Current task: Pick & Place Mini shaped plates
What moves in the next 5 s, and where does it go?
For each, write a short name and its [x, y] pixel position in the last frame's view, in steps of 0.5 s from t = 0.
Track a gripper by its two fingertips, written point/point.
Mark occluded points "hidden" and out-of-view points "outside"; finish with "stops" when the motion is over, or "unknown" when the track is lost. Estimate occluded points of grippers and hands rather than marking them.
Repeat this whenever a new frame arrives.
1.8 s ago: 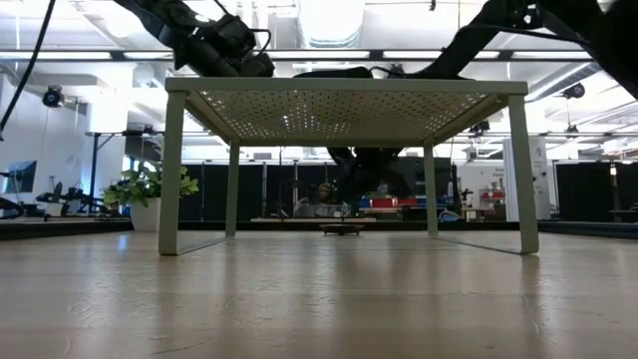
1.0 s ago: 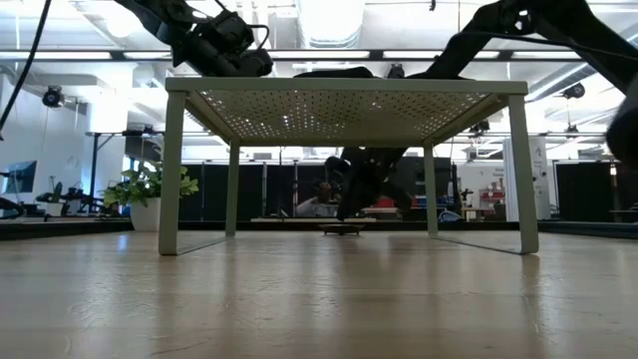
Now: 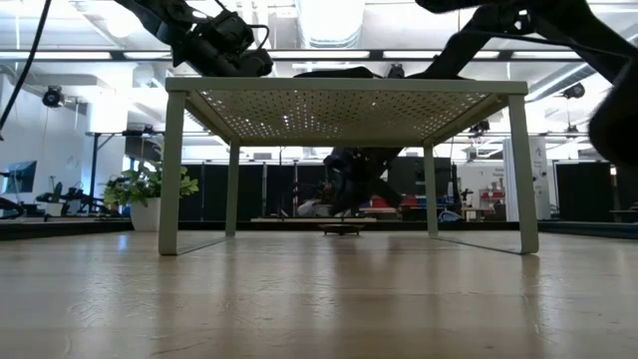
small dark shaped plate: [342, 228] [342, 228] [342, 228] [342, 228] [345, 227] [346, 228] [346, 223] [346, 204] [347, 184] hidden [347, 71]
robot's left gripper: [277, 122]/[278, 120] [277, 122]/[278, 120] [277, 122]/[278, 120] [277, 122]/[278, 120] [277, 122]/[278, 120] [277, 122]/[278, 120] [277, 122]/[278, 120] [277, 122]/[278, 120] [277, 122]/[278, 120] [291, 106]/[293, 104] [315, 65]/[318, 66]
robot's right gripper: [329, 212]/[329, 212] [328, 212]/[327, 211] [337, 218]/[335, 216] [341, 221]/[341, 220] [347, 226]/[346, 225] [344, 223]/[344, 223] [348, 227]/[348, 227] [347, 226]/[347, 226] [346, 188]/[346, 188] [356, 114]/[356, 114] [351, 66]/[351, 66]

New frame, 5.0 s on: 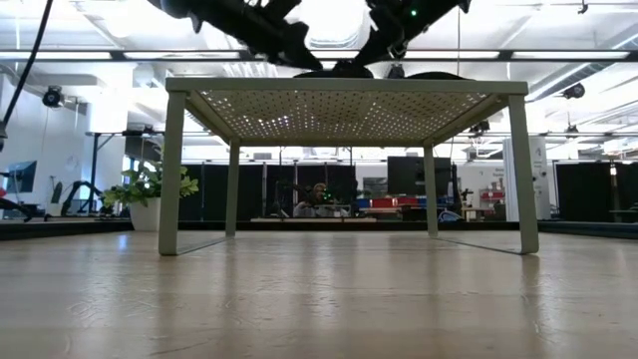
small dark shaped plate: [347, 71] [337, 64] [334, 62] [331, 60] [323, 60] [292, 54] [262, 49] [266, 62] [269, 72] [266, 75] [263, 78]
robot's left gripper: [315, 65]/[318, 66] [320, 52]/[324, 51] [316, 53]/[320, 53] [317, 54]/[317, 54] [316, 56]/[316, 56] [291, 55]/[291, 55] [246, 44]/[246, 44] [242, 57]/[242, 57] [254, 66]/[254, 66] [252, 68]/[252, 68] [253, 72]/[253, 71]
robot's right gripper: [351, 66]/[351, 66] [344, 57]/[344, 57] [340, 51]/[340, 51] [339, 49]/[339, 49] [338, 49]/[340, 50] [354, 6]/[355, 11] outside outside/[380, 4] stops

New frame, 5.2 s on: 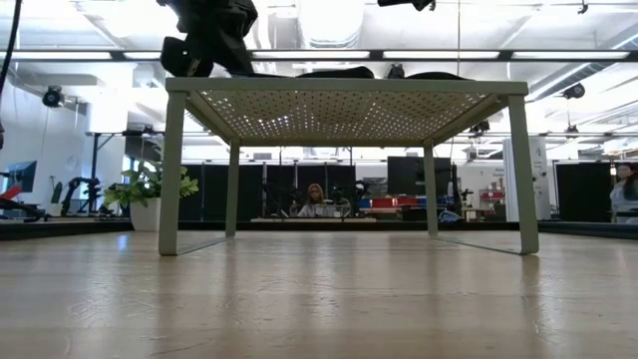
robot's left gripper: [249, 74]/[249, 74] [246, 80]/[252, 71] [265, 15]/[265, 14] outside outside outside outside outside outside [140, 10]/[140, 10] [150, 58]/[150, 58]
robot's right gripper: outside/[379, 2] outside/[380, 2] outside outside outside outside outside outside outside [525, 24]/[525, 24] [511, 83]/[511, 83]

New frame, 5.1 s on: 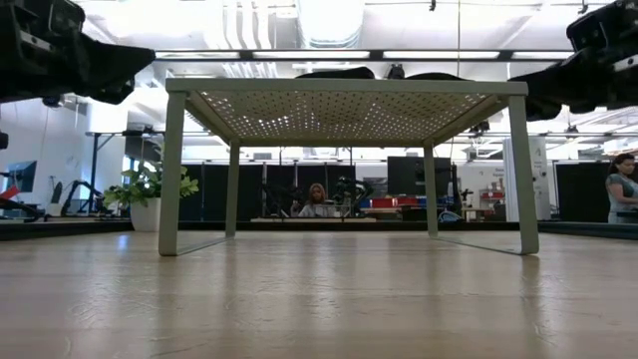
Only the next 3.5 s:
robot's left gripper: [150, 61]/[150, 61] [152, 74]/[152, 74] stops

